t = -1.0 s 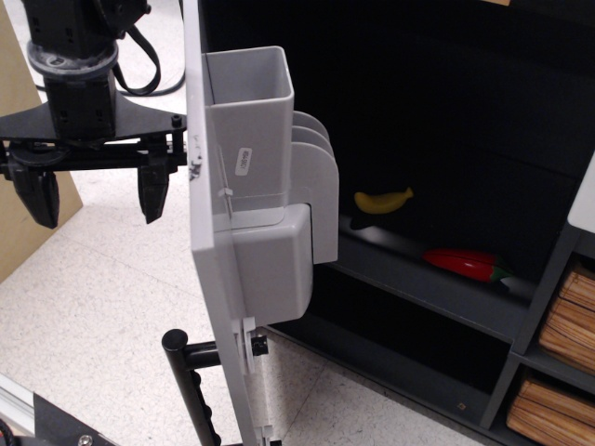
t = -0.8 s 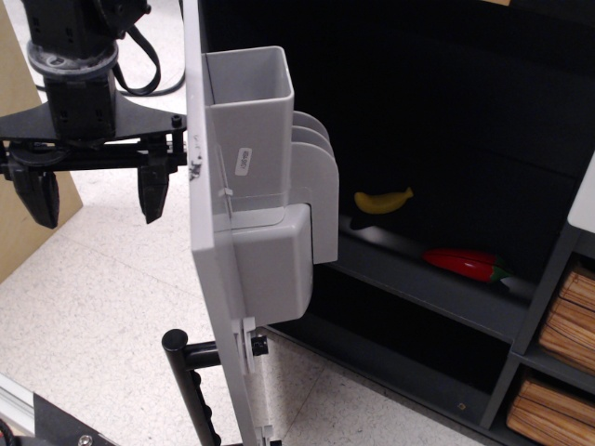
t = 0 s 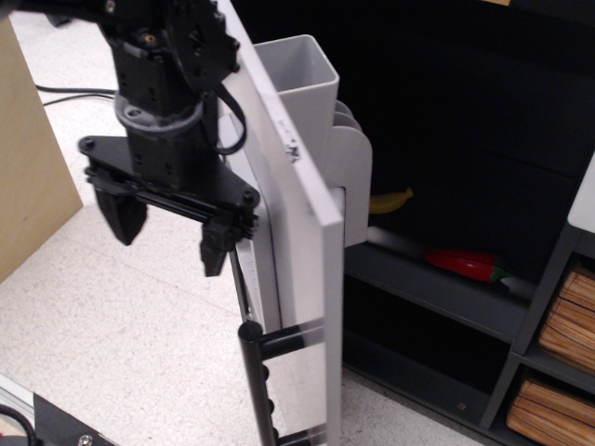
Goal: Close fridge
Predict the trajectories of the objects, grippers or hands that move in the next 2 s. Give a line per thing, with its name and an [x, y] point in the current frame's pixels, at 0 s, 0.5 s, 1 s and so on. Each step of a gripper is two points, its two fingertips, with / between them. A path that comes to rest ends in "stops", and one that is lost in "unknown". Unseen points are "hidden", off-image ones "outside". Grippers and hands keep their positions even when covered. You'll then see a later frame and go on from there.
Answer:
grey toy fridge door: [288, 238] [333, 231] [374, 214] [383, 197] [384, 194]
black robot gripper: [126, 244]/[211, 276] [231, 230]/[318, 255] [334, 201]/[414, 215] [371, 172]/[450, 181] [342, 185]/[424, 197]

